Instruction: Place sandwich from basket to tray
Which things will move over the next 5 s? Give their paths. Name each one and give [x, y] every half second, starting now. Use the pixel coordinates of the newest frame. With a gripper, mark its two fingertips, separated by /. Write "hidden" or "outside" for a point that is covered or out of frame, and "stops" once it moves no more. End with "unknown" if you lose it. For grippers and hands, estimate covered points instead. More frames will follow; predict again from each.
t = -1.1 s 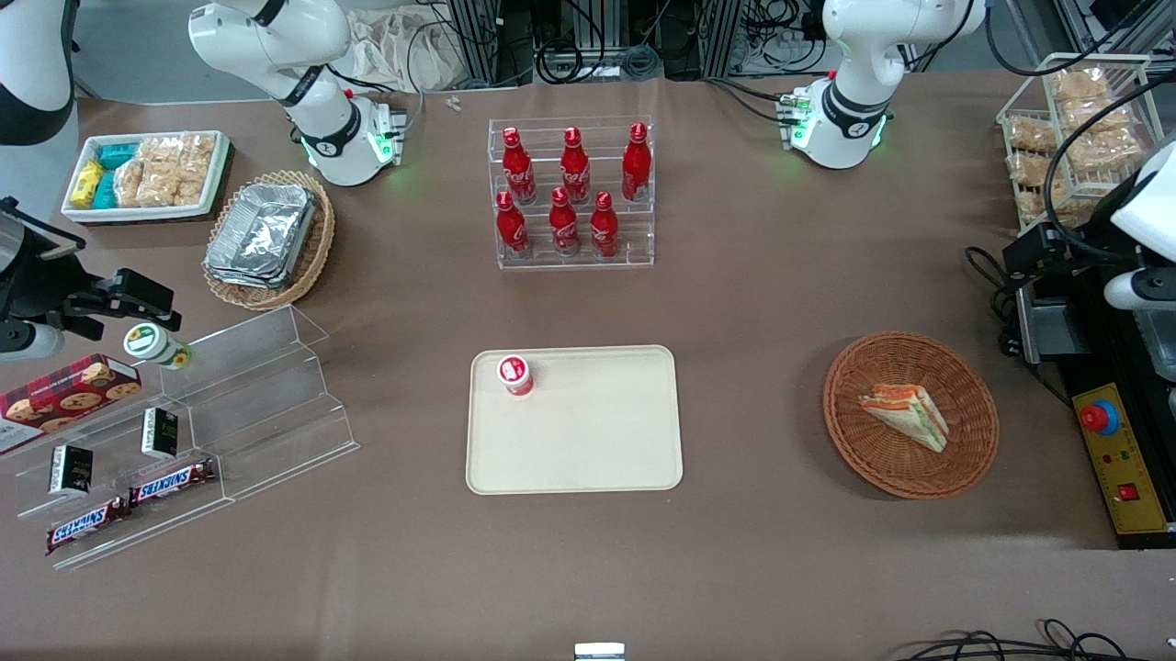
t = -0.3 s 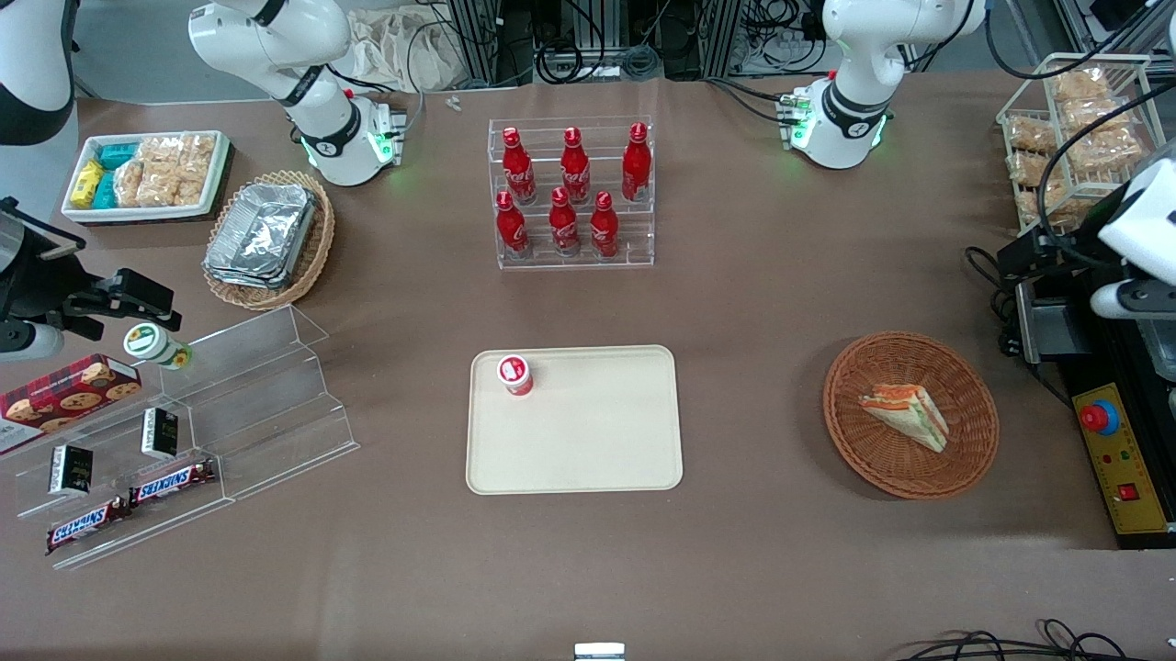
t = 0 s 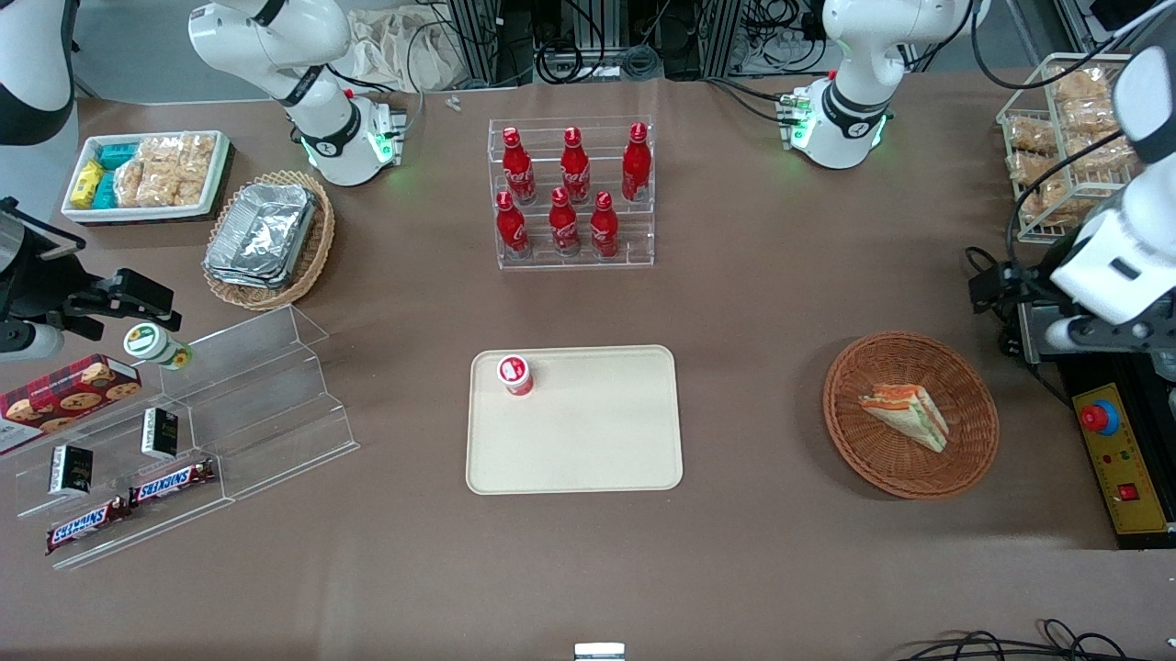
triangular sandwich: [908, 413] [908, 413] [908, 413] [908, 413] [908, 413] [910, 411] [913, 395] [903, 349] [857, 321] [753, 346] [685, 390]
gripper: [975, 308]/[1051, 308] [956, 348]/[1022, 345] [937, 383]/[992, 367] [914, 418]/[955, 389] [905, 424]/[938, 390] [905, 416]/[928, 391] [926, 400]/[935, 390] [961, 338]/[968, 332] [869, 308]/[879, 305] [741, 312]/[751, 312] [663, 377]/[672, 377]

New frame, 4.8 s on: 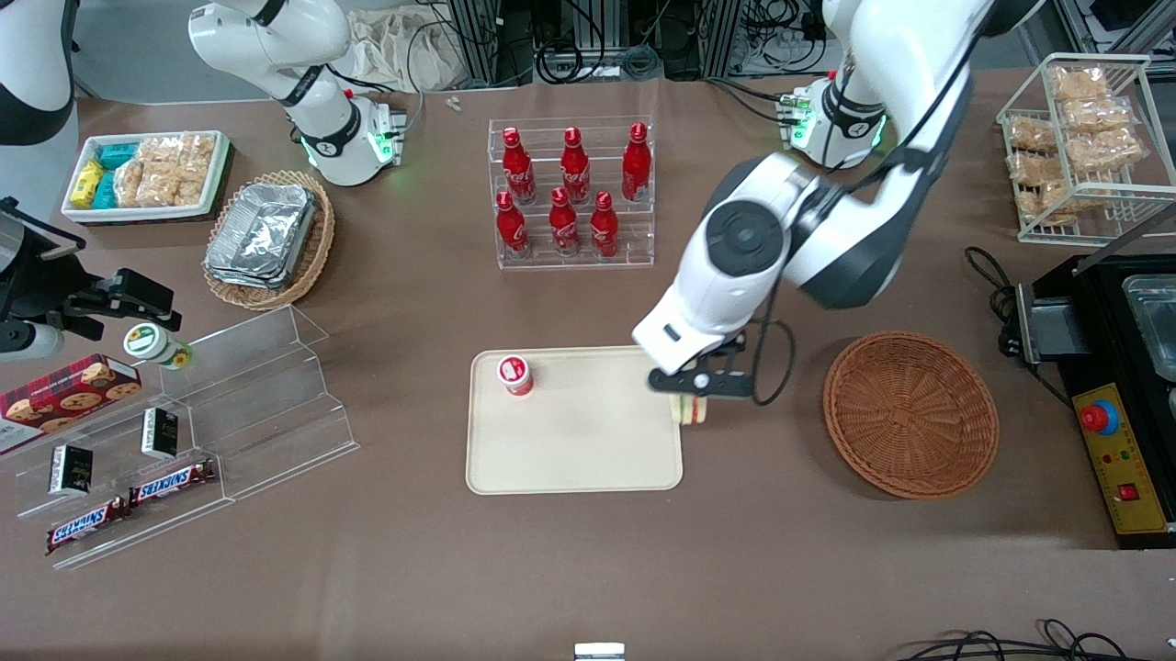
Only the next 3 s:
triangular sandwich: [691, 387] [674, 395] [658, 402] [642, 409] stops
gripper: [680, 358]/[689, 358] [645, 395]/[653, 396] [642, 395]/[650, 396] [637, 393]/[675, 394] [706, 360]/[767, 364] [859, 312]/[937, 321] [935, 297]/[1016, 297]

